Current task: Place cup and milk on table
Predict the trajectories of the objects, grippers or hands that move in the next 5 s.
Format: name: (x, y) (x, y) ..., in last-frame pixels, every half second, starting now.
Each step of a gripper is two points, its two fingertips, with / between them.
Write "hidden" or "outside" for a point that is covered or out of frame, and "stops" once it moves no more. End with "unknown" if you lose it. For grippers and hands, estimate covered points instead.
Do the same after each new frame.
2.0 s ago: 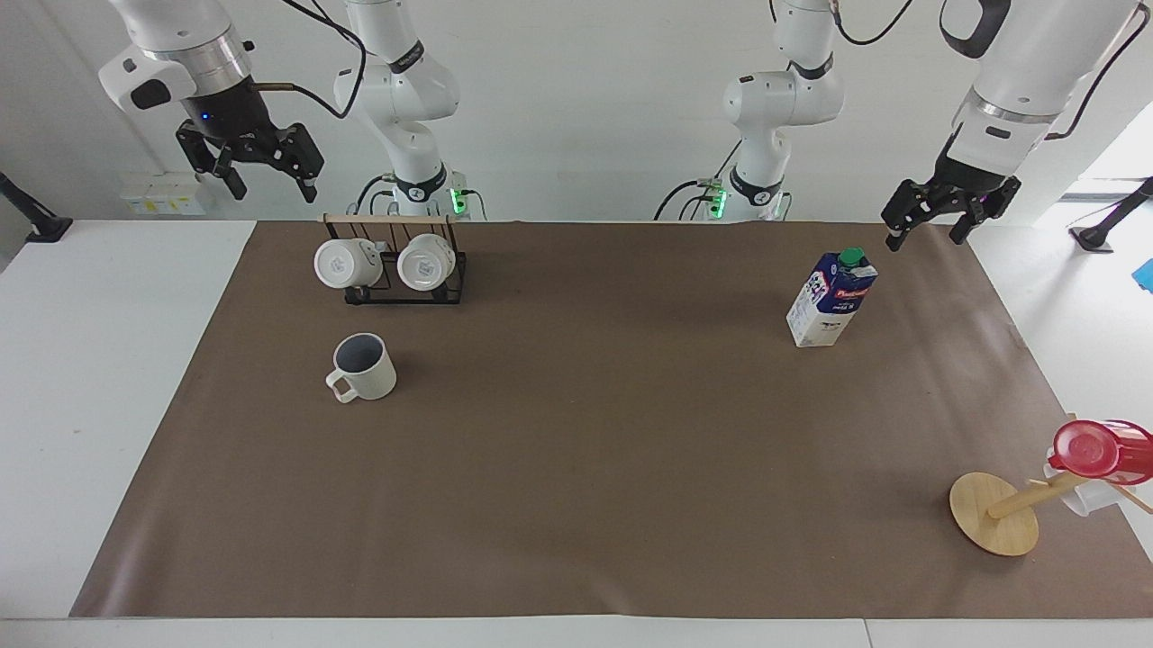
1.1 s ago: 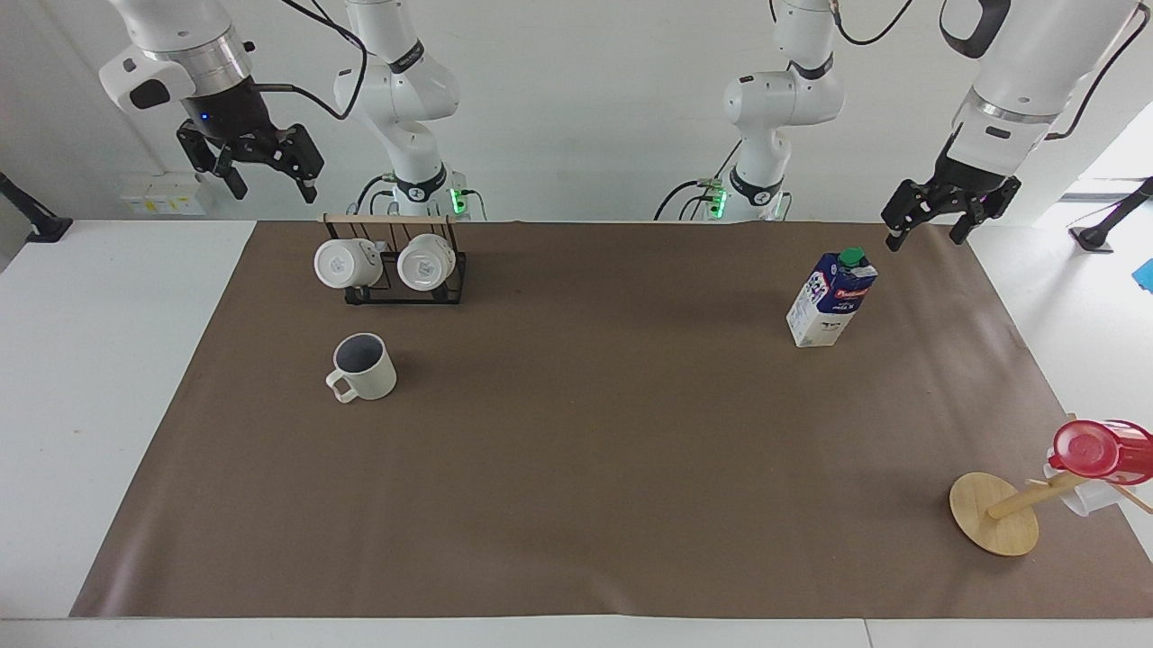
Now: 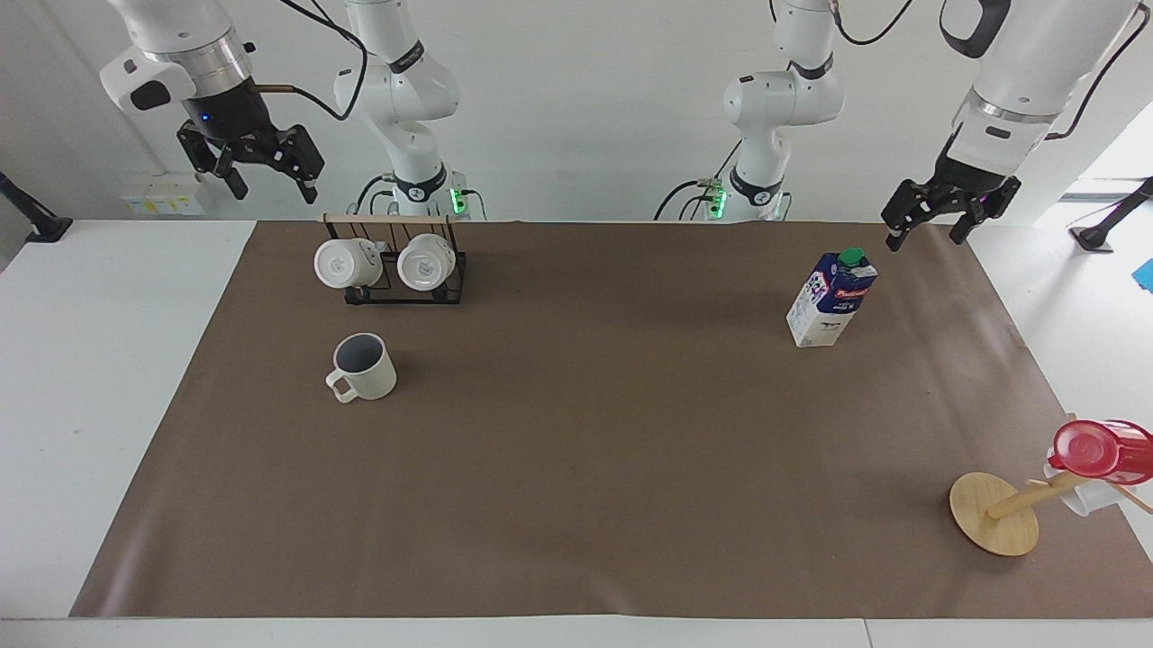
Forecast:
white mug with dark interior: (364, 367) (364, 367) (364, 367) (364, 367) (364, 367) (364, 367) (364, 367) (363, 369) (357, 377) (359, 379) (391, 373)
robot's right gripper: (244, 195)/(309, 199) (246, 195)/(310, 200) (254, 200)/(316, 205) (284, 259)/(343, 264) (332, 335)/(385, 342) (352, 353)/(401, 360) (355, 365)/(402, 374) (361, 372)/(395, 378) (375, 379)/(380, 380) (374, 385)/(376, 385) (419, 374)/(421, 375)

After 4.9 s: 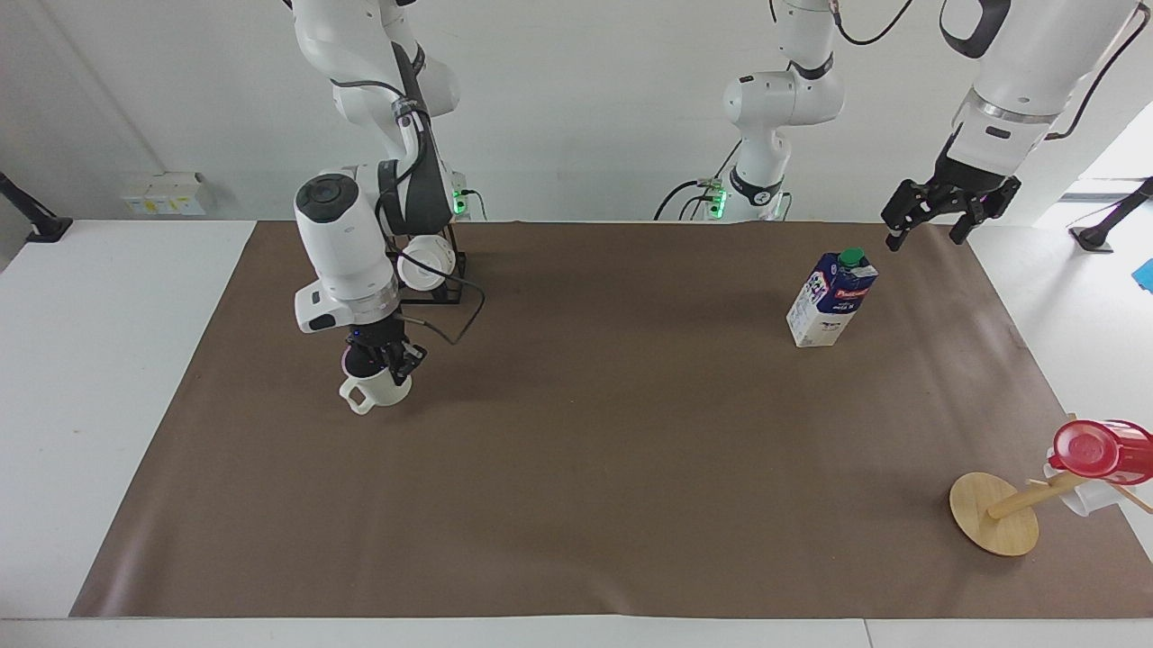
white mug with dark interior: (375, 378) (443, 356) (509, 346) (563, 338) (568, 337) (577, 338) stops
robot's left gripper: (897, 251)/(958, 244) (897, 251)/(958, 244) (897, 251)/(958, 244) (897, 251)/(958, 244) (897, 251)/(958, 244) (898, 250)/(959, 243) (894, 245)/(955, 239) (867, 245)/(926, 241) (838, 260)/(891, 257) (829, 268)/(883, 268) (825, 276)/(877, 276)
robot's right gripper: (402, 379)/(404, 380) (469, 361)/(472, 362) (538, 349)/(540, 350) (582, 352)/(584, 353) (597, 350)/(599, 351) (598, 351)/(600, 352) (597, 354)/(599, 355) (593, 356)/(595, 357) (594, 356)/(599, 360) (585, 349)/(609, 365) (574, 337)/(616, 359)

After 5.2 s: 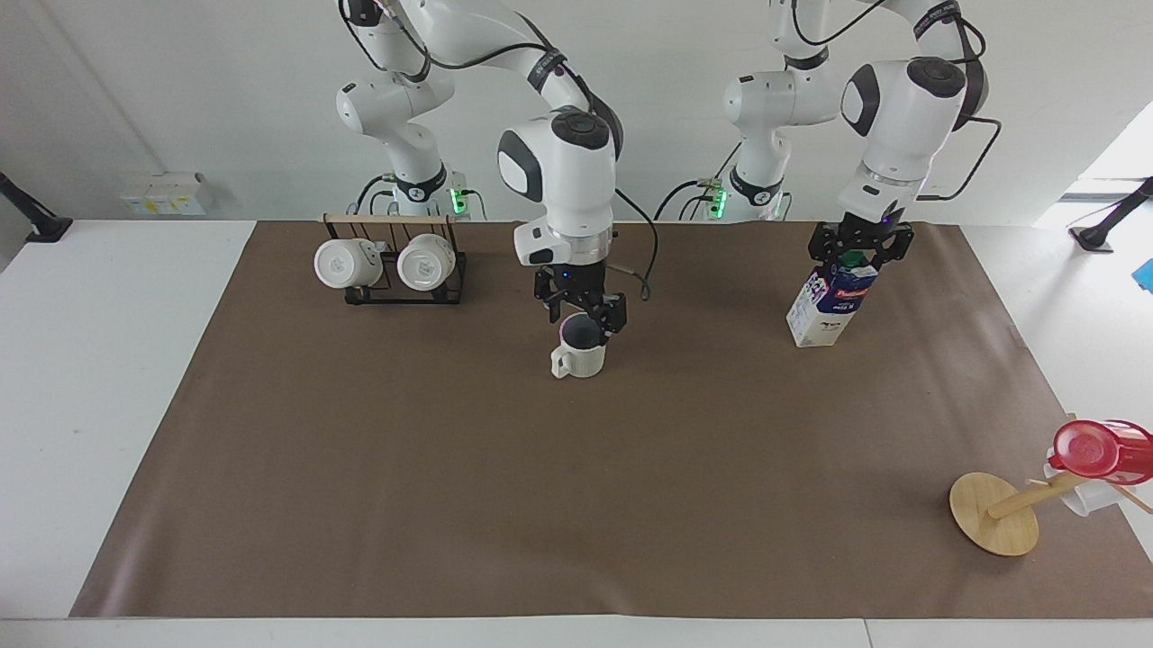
blue and white milk carton: (831, 299) (831, 299) (830, 299) (821, 296) (710, 312) (668, 329) stops
robot's left gripper: (826, 278)/(876, 278) (836, 282)/(865, 282) (846, 278)/(871, 278) (785, 275)/(809, 275) (696, 283)/(720, 283) (666, 315)/(690, 315) (665, 316)/(689, 315) (664, 315)/(690, 315) (652, 308)/(705, 307) (679, 281)/(737, 277) (789, 262)/(852, 257)
robot's right gripper: (556, 324)/(601, 345) (495, 300)/(546, 317) (402, 280)/(459, 292) (317, 277)/(376, 285) (262, 269)/(322, 277) (249, 253)/(311, 260) (237, 207)/(302, 214) (239, 174)/(304, 182) (241, 173)/(307, 180) (251, 174)/(316, 178) (251, 173)/(316, 177)

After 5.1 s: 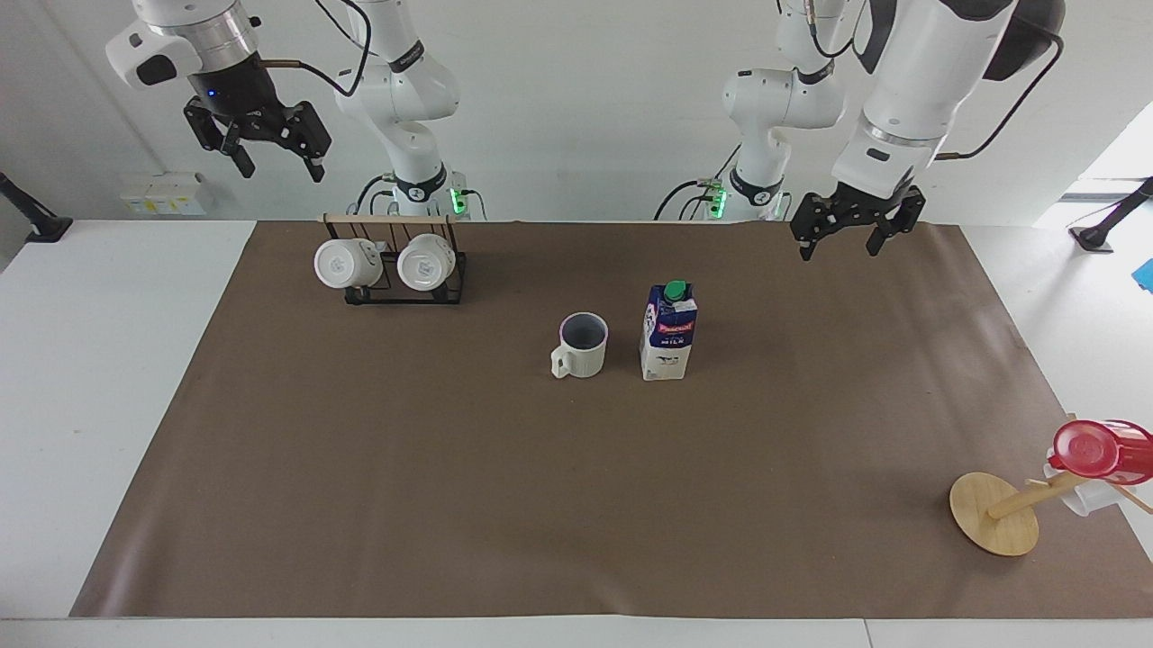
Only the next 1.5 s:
robot's left gripper: (812, 260)/(874, 255) (848, 249)/(912, 245) stops

